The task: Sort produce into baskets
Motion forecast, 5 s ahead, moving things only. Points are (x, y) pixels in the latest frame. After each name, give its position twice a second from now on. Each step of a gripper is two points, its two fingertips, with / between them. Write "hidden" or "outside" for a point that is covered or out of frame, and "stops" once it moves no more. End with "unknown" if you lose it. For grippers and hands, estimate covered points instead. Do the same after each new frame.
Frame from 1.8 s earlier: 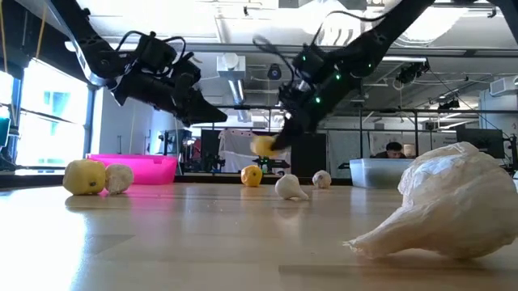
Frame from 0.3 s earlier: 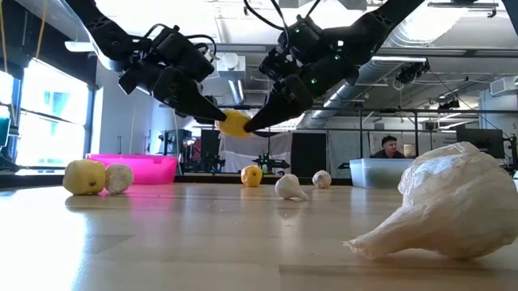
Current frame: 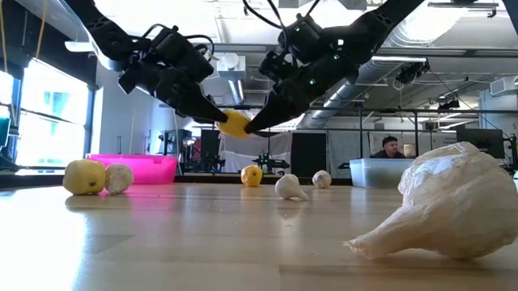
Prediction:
yellow lemon: (234, 124) (224, 124) (187, 126) (163, 134) (160, 150) (161, 157) hidden hidden hidden hidden hidden
robot's left gripper: (232, 123)/(228, 120) (221, 123)/(221, 122) (179, 127)/(183, 128) (155, 122)/(160, 123) (158, 150)/(162, 151) (162, 154)/(166, 155) (161, 154)/(168, 156) (162, 153)/(169, 155) (193, 128)/(194, 128) (205, 106)/(205, 106) (207, 103)/(207, 103)
robot's right gripper: (247, 133)/(247, 133) (250, 137)/(251, 137) (253, 138)/(255, 139) (253, 138)/(255, 138) (255, 139)/(257, 139) (255, 139)/(257, 139) (255, 139)/(257, 140) (255, 139)/(257, 140) (262, 132)/(263, 133) (254, 137)/(259, 138) (246, 147)/(266, 149)

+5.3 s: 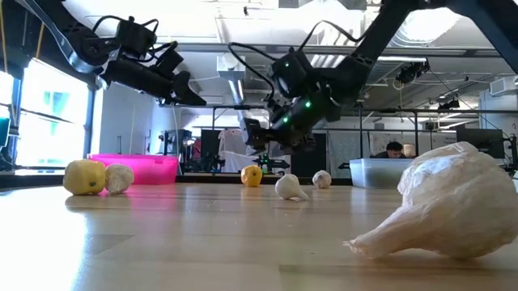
yellow lemon: (252, 175) (252, 175) (236, 175) (239, 175) (241, 175) (242, 175) (243, 175) (246, 175) (248, 175) (245, 176) (216, 158)
robot's left gripper: (207, 103)/(207, 103) (207, 103)/(207, 103) (207, 103)/(207, 103) (206, 104)/(206, 104) (205, 108)/(205, 108) (205, 109)/(205, 109) (205, 109)/(205, 109) (203, 113)/(204, 113) (203, 113)/(203, 113) (203, 113)/(203, 113) (201, 106)/(201, 106)
robot's right gripper: (247, 155)/(268, 157) (246, 166)/(267, 166) (240, 156)/(256, 150) (234, 154)/(235, 154) (242, 159)/(245, 159) (243, 156)/(245, 149) (240, 167)/(240, 160) (244, 176)/(243, 170) (247, 172)/(258, 169) (239, 175)/(251, 174) (223, 164)/(230, 165)

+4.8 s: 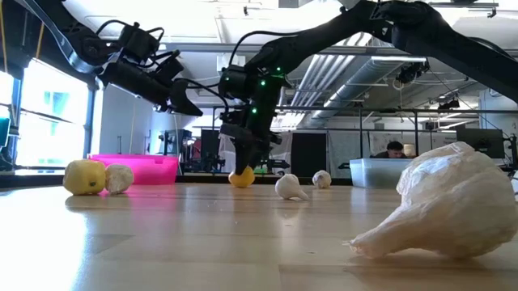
yellow lemon: (241, 176) (177, 130) (168, 124) (160, 132) (159, 138) hidden hidden hidden hidden hidden hidden
robot's left gripper: (203, 114)/(203, 114) (189, 90)/(189, 90) (182, 79)/(182, 79) (182, 79)/(182, 79) (182, 79)/(182, 79) (181, 81)/(181, 81) (182, 80)/(182, 80) (182, 79)/(182, 79) (182, 77)/(182, 77) (186, 77)/(186, 77) (186, 80)/(186, 80)
robot's right gripper: (240, 175)/(248, 174) (176, 125)/(184, 128) (167, 119)/(175, 122) (158, 129)/(166, 133) (157, 134)/(167, 139) (154, 136)/(167, 142) (172, 131)/(173, 132) (169, 148)/(169, 148) (219, 142)/(219, 142) (337, 131)/(337, 131) (421, 153)/(428, 153)

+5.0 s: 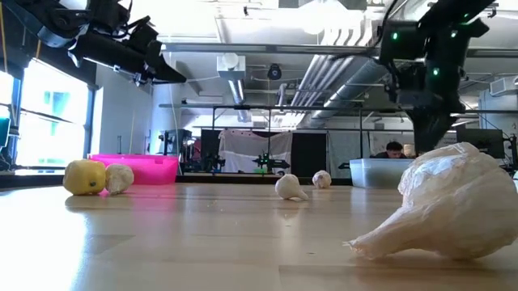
yellow lemon: hidden hidden hidden hidden (369, 167) (338, 129) (287, 65) (276, 51) (275, 50) (274, 49) (266, 48)
robot's left gripper: (186, 80)/(186, 80) (186, 81)/(186, 81) (186, 81)/(186, 81) (186, 82)/(186, 82) (185, 86)/(185, 86) (199, 63)/(199, 62) (228, 43)/(227, 34) (262, 45)/(262, 32) (279, 42)/(278, 31) (282, 38)/(282, 33) (276, 35)/(276, 31)
robot's right gripper: (421, 153)/(428, 153) (436, 176)/(448, 171) (426, 178)/(439, 174) (420, 189)/(425, 183) (411, 191)/(412, 189) (295, 119)/(297, 124) (271, 67)/(273, 72) (268, 58)/(270, 64) (268, 59)/(270, 64) (267, 57)/(269, 63) (268, 63)/(273, 72)

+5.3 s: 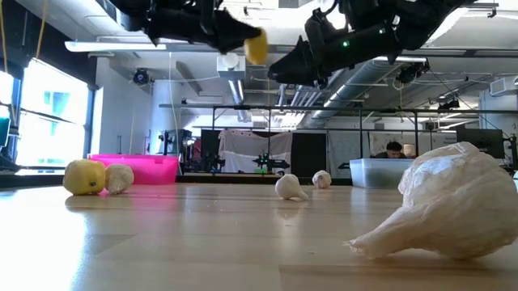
yellow lemon: (256, 46) (213, 93) (171, 139) hidden hidden hidden hidden hidden hidden hidden hidden
robot's left gripper: (261, 37)/(261, 33) (187, 107)/(191, 106) (162, 150)/(168, 150) (158, 155)/(167, 156) (176, 131)/(182, 131) (199, 115)/(202, 113) (200, 115)/(203, 113) (200, 115)/(203, 113) (200, 115)/(203, 113) (200, 116)/(203, 114) (210, 103)/(211, 100)
robot's right gripper: (270, 71)/(275, 81) (273, 82)/(279, 90) (275, 87)/(281, 95) (279, 96)/(287, 104) (328, 126)/(341, 130) (413, 140)/(446, 140) (439, 178)/(481, 176) (463, 184)/(505, 179) (467, 176)/(509, 171) (474, 195)/(515, 191) (425, 176)/(444, 175)

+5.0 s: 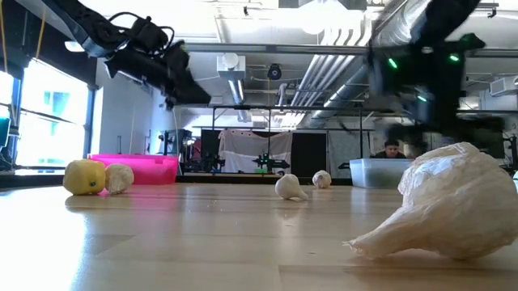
orange-yellow lemon: hidden (297, 94) (268, 48) (265, 40) (265, 43) (263, 44) (242, 50) (189, 95) (153, 129) (147, 145) (151, 154)
robot's left gripper: (210, 103)/(211, 100) (226, 64)/(226, 63) (244, 48)/(242, 36) (263, 42)/(263, 27) (270, 38)/(269, 26) (271, 40)/(270, 31) (248, 40)/(249, 33) (189, 91)/(194, 89) (154, 124)/(157, 126) (158, 141)/(158, 144) (160, 155)/(158, 158)
robot's right gripper: (425, 176)/(444, 175) (277, 90)/(282, 98) (260, 47)/(263, 55) (260, 48)/(262, 55) (259, 48)/(261, 55) (260, 53)/(264, 64) (262, 67)/(270, 78) (264, 75)/(273, 84) (266, 81)/(274, 89) (268, 85)/(275, 91) (268, 88)/(275, 94)

